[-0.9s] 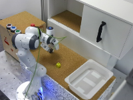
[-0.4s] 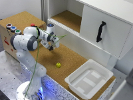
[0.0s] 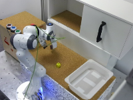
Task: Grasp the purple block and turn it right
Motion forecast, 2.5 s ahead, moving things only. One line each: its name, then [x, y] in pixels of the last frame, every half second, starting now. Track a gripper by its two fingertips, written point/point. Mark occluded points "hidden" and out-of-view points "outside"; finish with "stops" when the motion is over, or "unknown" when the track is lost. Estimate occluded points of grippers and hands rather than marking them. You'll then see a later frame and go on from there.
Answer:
dark purple block: [52, 47] [53, 46] [53, 46] [54, 46] [55, 46] [55, 45]
gripper: [54, 46]/[53, 44] [54, 45]/[54, 43] [54, 45]/[56, 43] [55, 45]/[56, 44] [55, 46]/[57, 44] [53, 46]/[57, 43]

